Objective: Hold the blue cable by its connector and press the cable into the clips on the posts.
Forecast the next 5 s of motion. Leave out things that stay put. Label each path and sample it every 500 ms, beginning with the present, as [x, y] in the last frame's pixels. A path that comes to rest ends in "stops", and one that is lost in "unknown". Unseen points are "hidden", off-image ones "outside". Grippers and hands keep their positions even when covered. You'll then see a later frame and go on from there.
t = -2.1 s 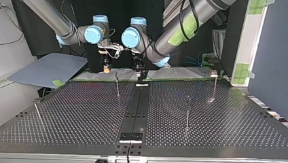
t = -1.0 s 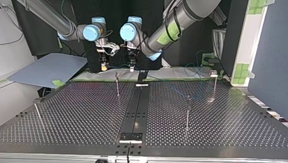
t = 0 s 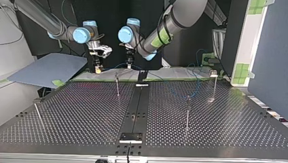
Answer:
blue cable: [166, 83] [165, 86] [164, 88] [163, 89] [162, 89] [162, 90] [160, 91] [159, 92] [158, 95] stops
robot's left gripper: [129, 68] [122, 73] [123, 71] [119, 76] [120, 78] [122, 79] [123, 83] [125, 84] [128, 88] [134, 88] [132, 86]
robot's right gripper: [100, 69] [97, 70] [94, 73] [92, 75] [92, 75] [91, 78] [91, 79] [89, 82] stops

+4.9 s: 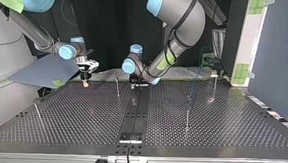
blue cable: [158, 96] [158, 92] [159, 90] stops
robot's left gripper: [133, 86] [126, 84] [128, 77] [123, 76] [122, 74] [122, 74] [122, 74] [121, 74] [124, 76] [129, 76] [133, 72]

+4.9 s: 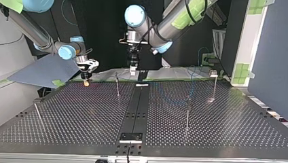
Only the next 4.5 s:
blue cable: [160, 89] [159, 90] [157, 90] [155, 91] stops
robot's left gripper: [133, 73] [135, 67] [143, 62] [150, 54] [153, 48] stops
robot's right gripper: [89, 82] [89, 82] [87, 82] [77, 85] [74, 88] stops

